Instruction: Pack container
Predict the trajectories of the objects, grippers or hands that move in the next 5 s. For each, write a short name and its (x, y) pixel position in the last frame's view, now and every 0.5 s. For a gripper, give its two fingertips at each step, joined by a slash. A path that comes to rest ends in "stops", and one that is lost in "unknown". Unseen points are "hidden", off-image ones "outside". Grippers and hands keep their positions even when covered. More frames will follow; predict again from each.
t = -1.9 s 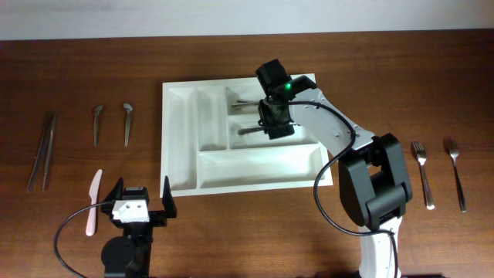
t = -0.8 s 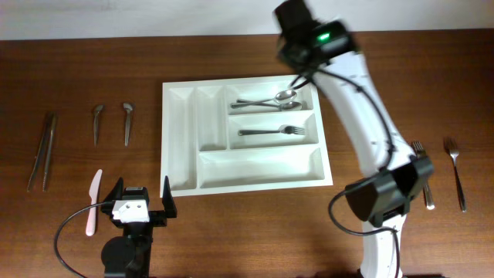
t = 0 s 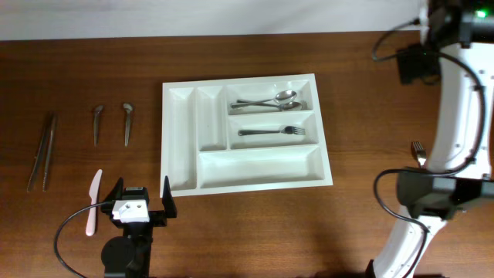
silver fork: (424, 175) (424, 175) (424, 175) (424, 175) (424, 175) (424, 175) (424, 175) (424, 175) (424, 175) (420, 175) (413, 160)
robot's right gripper: (414, 80)/(463, 71) (426, 146)/(469, 147) (418, 166)/(457, 165) (406, 166)/(442, 165) (406, 167)/(440, 165) (405, 172)/(439, 171) (404, 172)/(439, 171) (401, 172)/(434, 171) (401, 172)/(433, 171) (412, 171)/(422, 171) (419, 168)/(419, 168)

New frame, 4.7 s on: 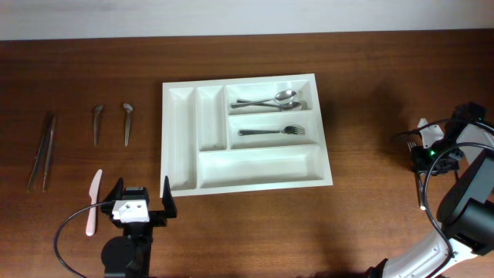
silver fork: (417, 175) (411, 150) (405, 125) (352, 103) (300, 107) (280, 118) (283, 126) (275, 134) (268, 140) stops
robot's right gripper: (415, 170)/(420, 170) (423, 163)/(423, 163) (413, 121)/(414, 121) (350, 95)/(350, 95) (290, 107)/(290, 107) (288, 114)/(288, 115) (289, 123)/(289, 123) (282, 127)/(282, 128) (280, 122)/(284, 131) (276, 101)/(294, 130) (320, 82)/(354, 98)

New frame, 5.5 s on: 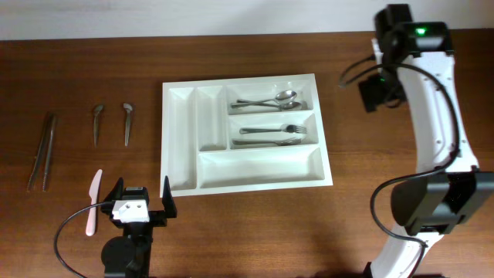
robot's right gripper: (376, 107)/(419, 95) (431, 136)/(473, 128) (450, 156)/(488, 153) (441, 163)/(477, 161) (448, 169)/(485, 168) (444, 171)/(480, 171) (441, 172)/(476, 173) (436, 176)/(470, 177) (444, 175)/(464, 176) (450, 176)/(462, 177) (453, 178)/(461, 178)

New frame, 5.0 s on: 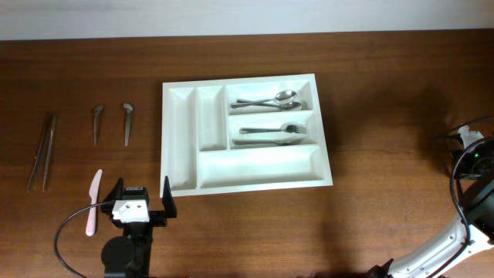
dark-handled metal fork: (457, 174) (457, 174) (456, 173) (450, 167) (422, 136) (410, 128) (408, 127) stops
robot's right gripper: (453, 178)/(461, 178) (452, 178)/(462, 178) (456, 179)/(457, 179) (456, 176)/(457, 176) (429, 130)/(429, 130) (399, 100)/(412, 103) (412, 101)/(435, 99) (396, 118)/(417, 114) (397, 117)/(412, 113) (392, 113)/(400, 111) (393, 113)/(398, 111)

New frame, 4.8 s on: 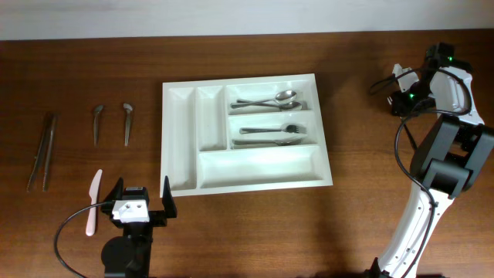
dark-handled metal fork: (404, 127) (404, 127) (404, 127) (404, 127) (406, 119) (401, 107) (364, 93) (322, 90) (305, 104) (281, 115) (269, 115)
robot's right gripper: (393, 113)/(398, 111) (392, 113)/(400, 111) (393, 113)/(398, 112) (393, 114)/(398, 113) (398, 105)/(403, 105) (396, 83)/(401, 84) (363, 73)/(367, 76) (324, 74)/(328, 77) (310, 93)/(313, 98) (297, 102)/(300, 106) (284, 106)/(287, 111)

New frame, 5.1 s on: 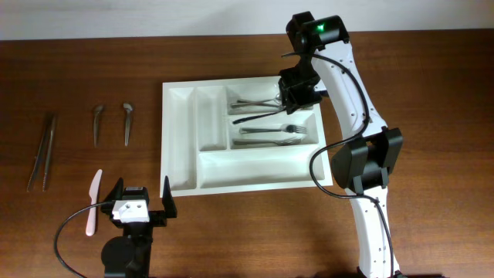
dark-handled metal fork: (267, 114) (268, 121) (269, 128) (269, 134) stops
robot's left gripper: (123, 179)/(164, 177) (123, 179)/(164, 177) (123, 179)/(164, 177) (123, 179)/(164, 177) (122, 179)/(164, 177) (123, 179)/(164, 177) (123, 179)/(164, 177) (122, 179)/(164, 177) (122, 179)/(164, 177) (121, 178)/(163, 175) (47, 186)/(101, 171)
robot's right gripper: (286, 106)/(288, 111) (290, 113)/(292, 118) (292, 123)/(293, 128) (292, 118)/(295, 132) (304, 92)/(319, 119) (382, 41)/(423, 54) (412, 63)/(452, 58) (408, 66)/(446, 61) (402, 75)/(438, 74) stops

